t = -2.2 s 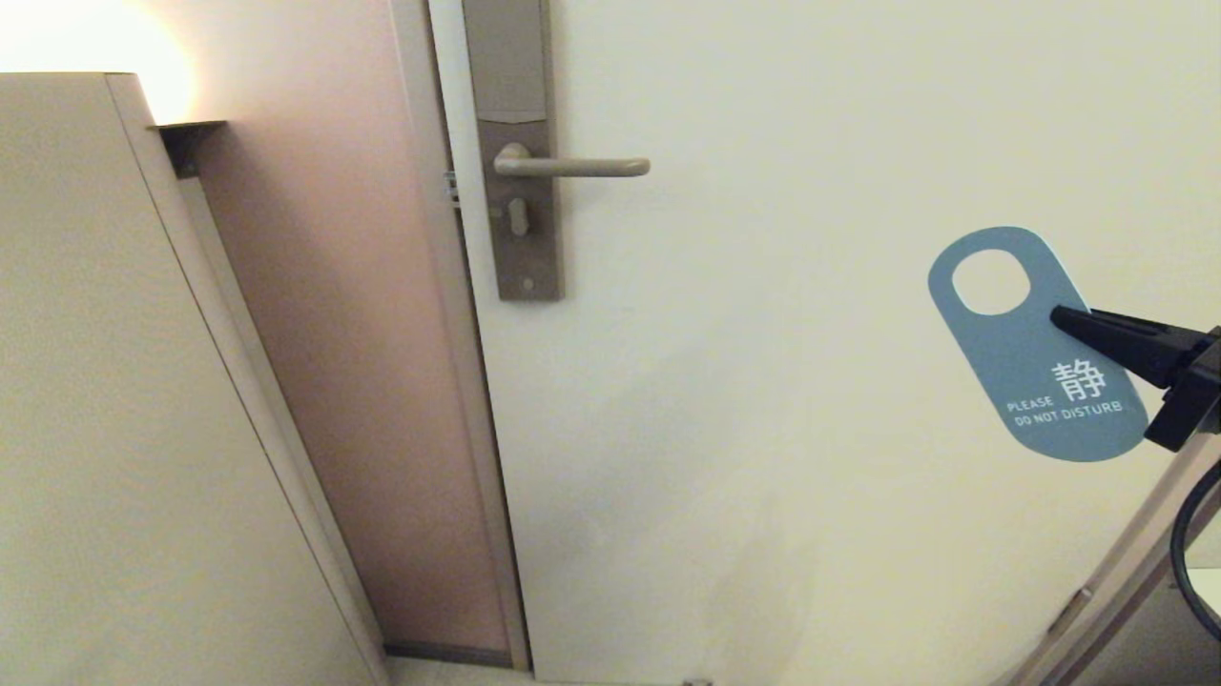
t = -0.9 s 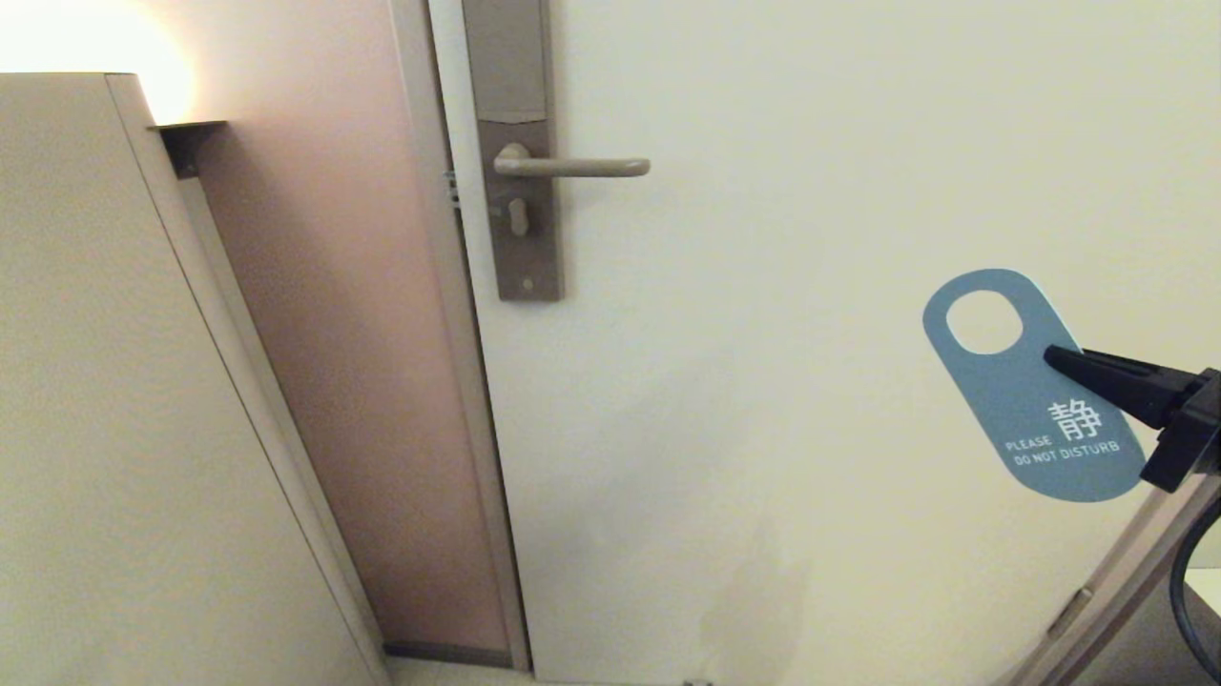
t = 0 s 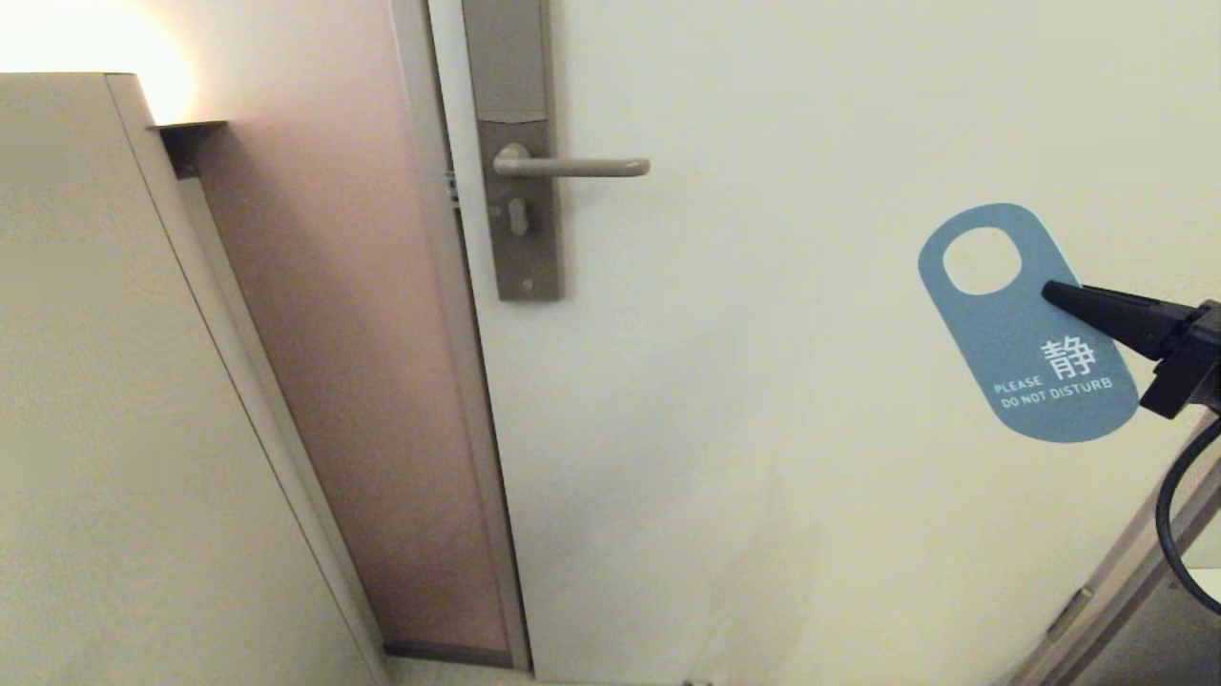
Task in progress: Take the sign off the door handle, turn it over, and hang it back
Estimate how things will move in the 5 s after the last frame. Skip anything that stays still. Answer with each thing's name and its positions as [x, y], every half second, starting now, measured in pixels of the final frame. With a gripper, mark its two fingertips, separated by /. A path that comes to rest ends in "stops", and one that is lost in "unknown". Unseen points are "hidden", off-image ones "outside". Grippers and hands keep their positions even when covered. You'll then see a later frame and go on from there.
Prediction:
blue and white door hanger sign: [1028, 322] [962, 284] [895, 246] [831, 210] [782, 186] [738, 171] [705, 177] [686, 199] [665, 212] [650, 217] [641, 214]
robot's right gripper: [1043, 286]/[1044, 285] [992, 236]/[993, 235] [927, 209]/[928, 209] [850, 180]/[851, 179] [802, 153]/[803, 153] [757, 138]/[758, 138] [723, 144]/[725, 144] [700, 171]/[701, 171] [681, 186]/[682, 185] [660, 190]/[661, 189] [646, 186]/[647, 185]

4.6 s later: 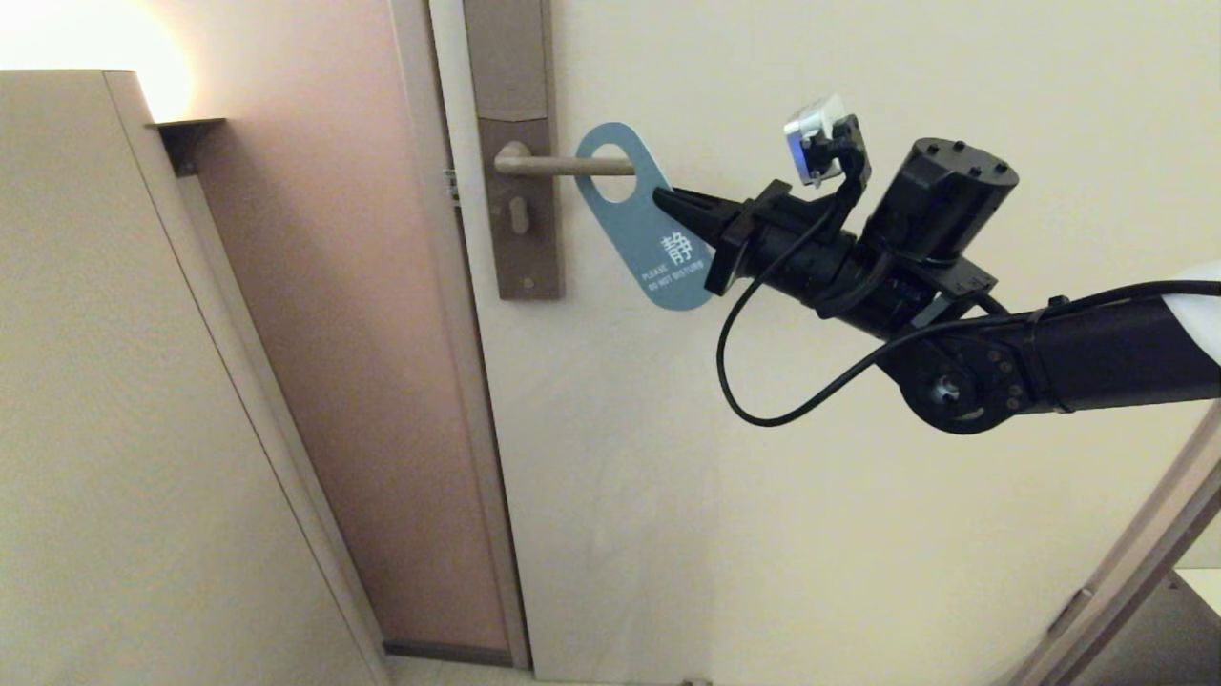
blue and white door hanger sign: [647, 217] [640, 214] [608, 223] [575, 232] [568, 234] [568, 234] [568, 234] [568, 234] [565, 234] [551, 234] [538, 234]
robot's right gripper: [657, 189]/[659, 188] [642, 186]/[644, 185] [613, 204]/[651, 174] [603, 209]/[659, 167] [614, 207]/[649, 180] [639, 180]/[640, 179] [660, 214]/[661, 213] [619, 262]/[620, 261] [586, 250]/[588, 249] [557, 218]/[559, 216] [519, 233]/[521, 232]

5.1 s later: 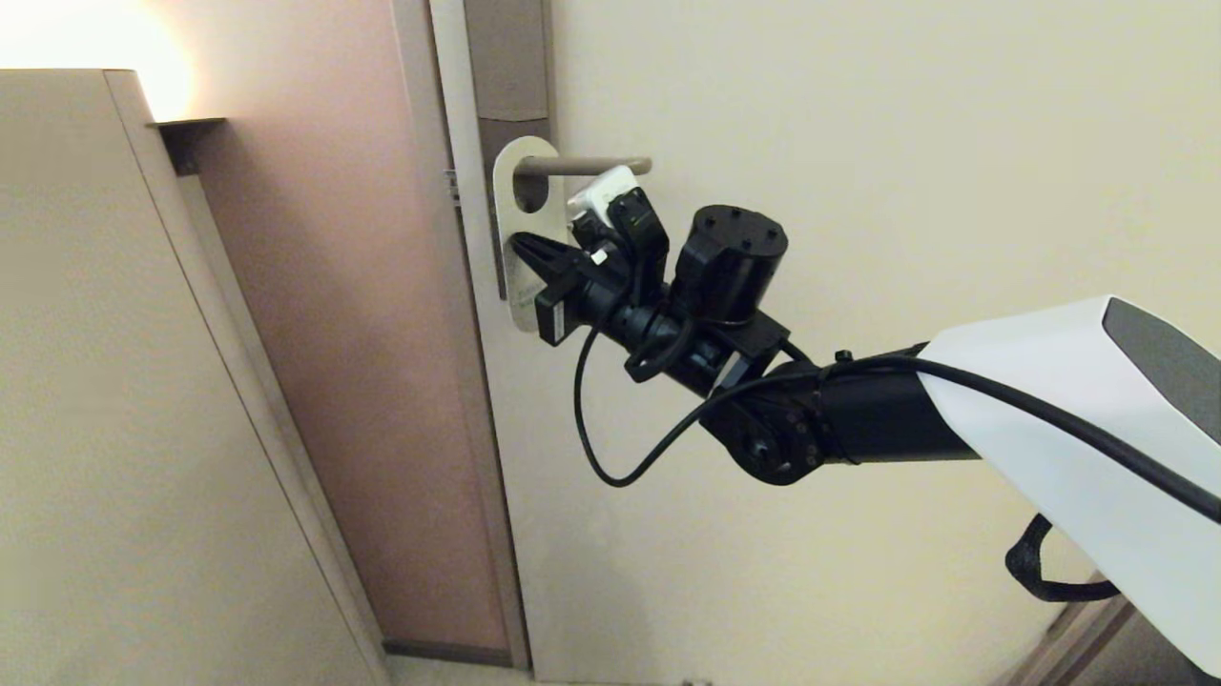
robot's right gripper: [517, 233]/[519, 232] [523, 241]/[525, 240] [525, 238]/[527, 238] [533, 224]/[535, 223] [516, 232]/[517, 231] [455, 234]/[457, 233] [451, 253]/[453, 252] [504, 266]/[506, 265] [511, 271]/[512, 270] [500, 251]/[502, 249] [506, 242]/[508, 241]

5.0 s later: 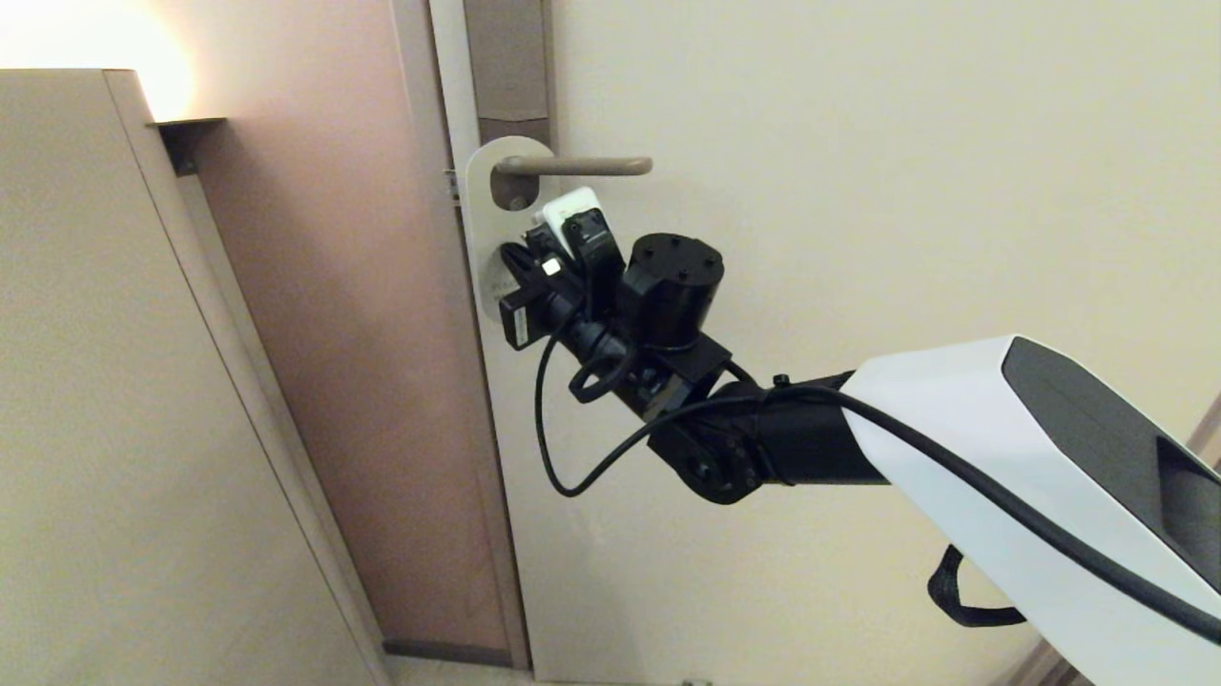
robot's right gripper: [506, 242]/[508, 241] [513, 252]/[514, 251] [514, 224]/[516, 223] [510, 234]/[512, 233] [477, 257]/[479, 256] [473, 234]/[475, 233] [484, 265]/[485, 264] [558, 294]/[560, 293] [736, 295]/[738, 294] [966, 317]/[968, 316] [1170, 400]/[1173, 400]

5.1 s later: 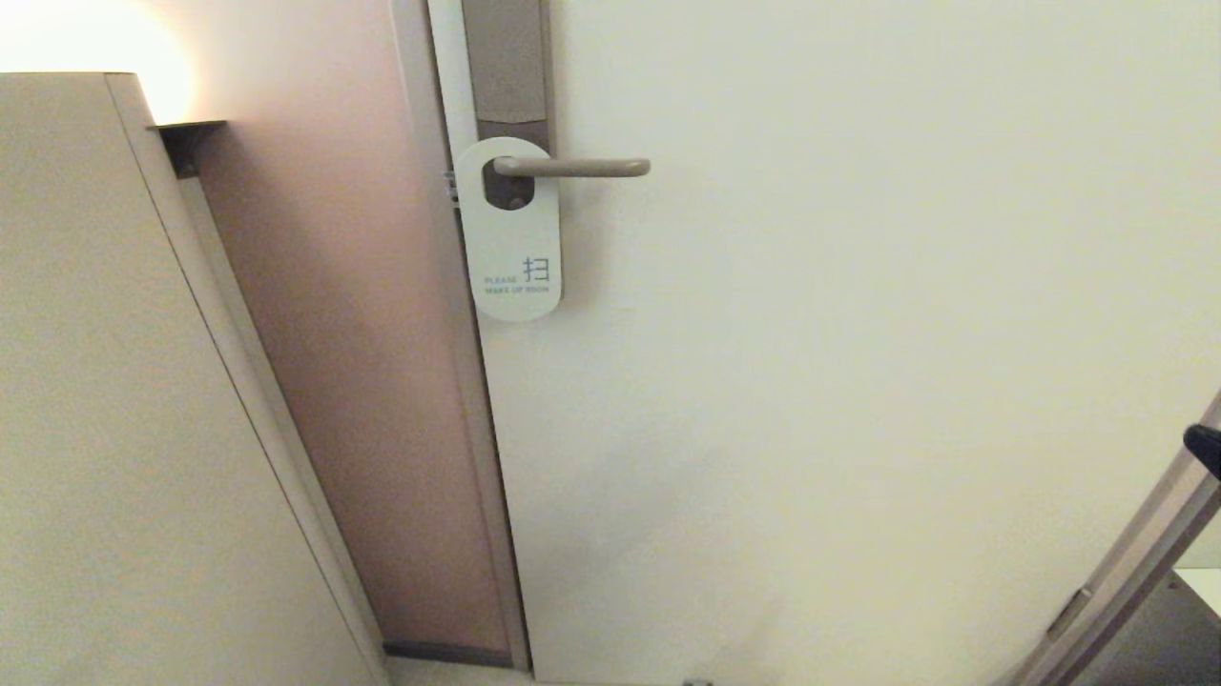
robot's right gripper: [1189, 426]/[1191, 425] outside outside outside stops

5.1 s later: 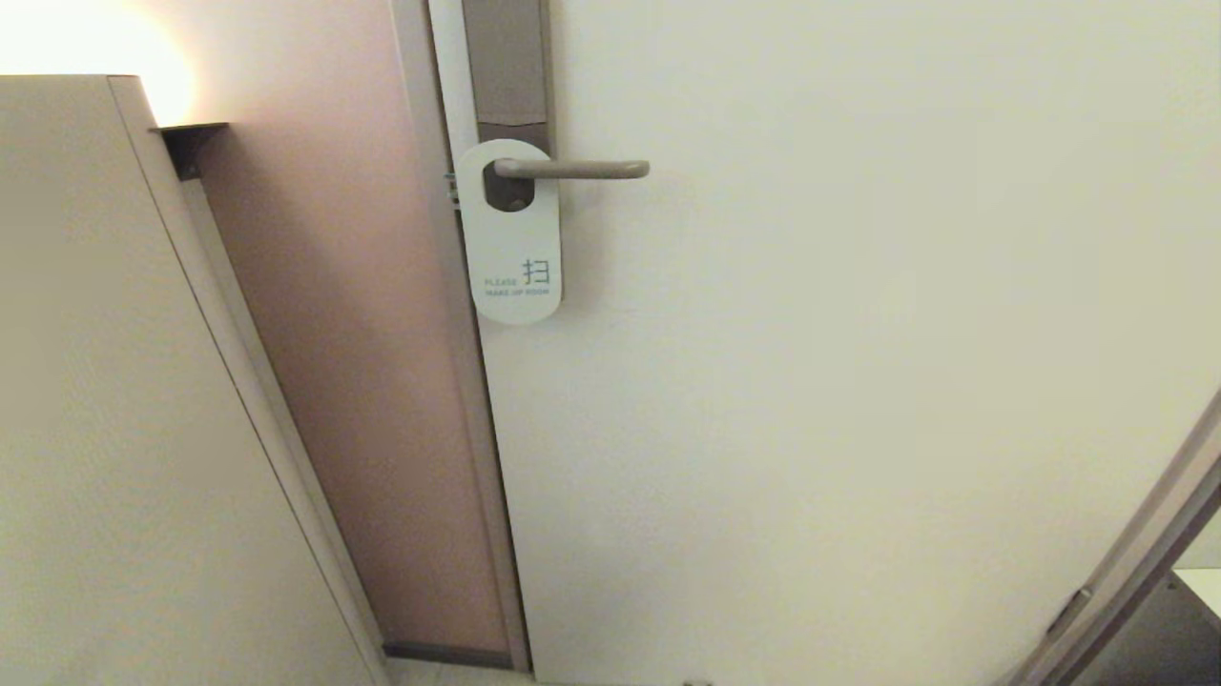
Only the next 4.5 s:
robot's left gripper: outside outside outside outside outside [147, 491]/[150, 492] [257, 326]/[260, 326] [330, 309]/[332, 309] [341, 307]/[343, 307] [358, 297]/[359, 297]

